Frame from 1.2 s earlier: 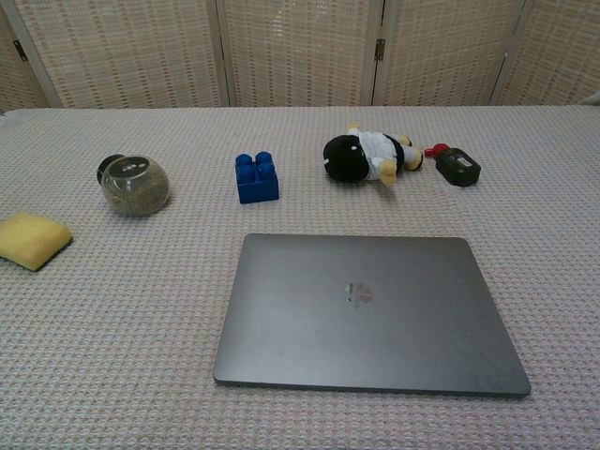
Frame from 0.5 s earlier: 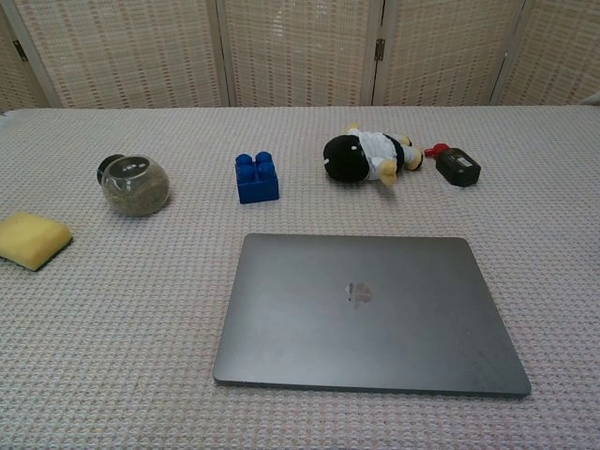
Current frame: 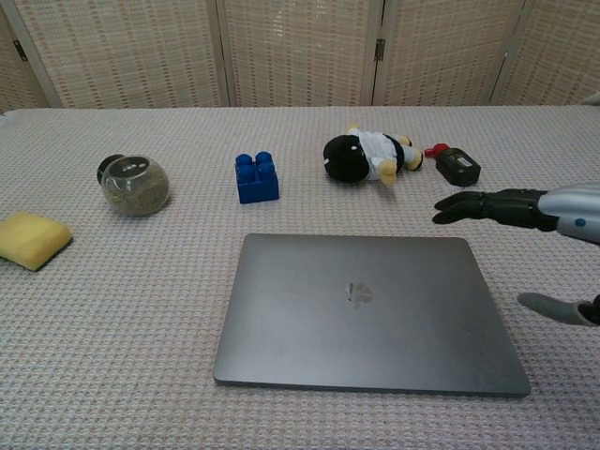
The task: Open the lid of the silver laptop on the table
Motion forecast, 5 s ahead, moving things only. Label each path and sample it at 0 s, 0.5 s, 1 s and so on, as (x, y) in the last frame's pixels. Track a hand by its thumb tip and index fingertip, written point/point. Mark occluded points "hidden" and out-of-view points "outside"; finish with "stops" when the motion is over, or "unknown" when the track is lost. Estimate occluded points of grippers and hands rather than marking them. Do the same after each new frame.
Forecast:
silver laptop: (366, 314) (366, 314) (366, 314) (365, 311) (361, 299) (354, 282) (346, 263) (338, 254) (335, 250) (335, 247) (337, 244)
blue toy block: (257, 178) (257, 178) (257, 178) (257, 178) (257, 178) (257, 178) (256, 175) (256, 168) (255, 165) stops
left robot hand: outside outside outside outside outside outside (15, 297)/(68, 202) (106, 310)/(165, 233) (185, 321)/(244, 262) (209, 323)/(265, 274) (210, 326)/(268, 280)
right robot hand: (519, 298)/(433, 220) (421, 373)/(326, 286) (383, 396)/(290, 316) (374, 393)/(285, 315) (367, 373)/(285, 302) (356, 333)/(282, 281) (347, 273)/(277, 232) (337, 234)/(270, 193) (332, 224)/(267, 183) (335, 234)/(272, 194) (341, 219)/(283, 177)

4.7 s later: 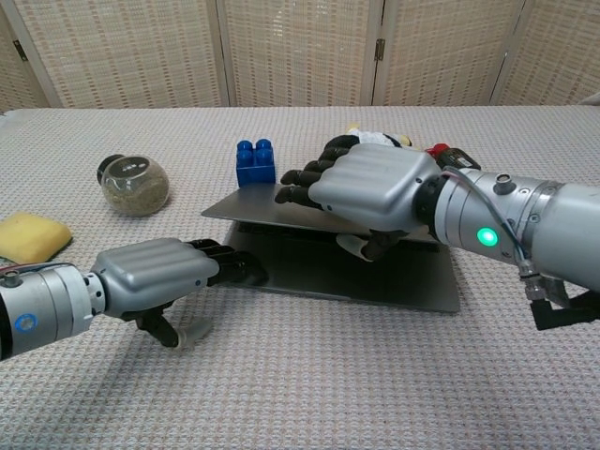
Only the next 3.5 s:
silver laptop: (336, 247) (340, 233) (348, 196) (350, 177) stops
left robot hand: (210, 323)/(265, 277) (211, 328)/(269, 281) (215, 329)/(272, 282) (217, 331)/(273, 283) (217, 323)/(274, 283) (217, 307)/(275, 273) (163, 257)/(219, 216) (79, 199)/(134, 144)
right robot hand: (337, 239)/(276, 200) (347, 195)/(293, 153) (369, 122)/(326, 79) (394, 71)/(362, 29) (412, 50)/(385, 14) (414, 46)/(387, 10) (464, 41)/(439, 5) (544, 33)/(525, 0)

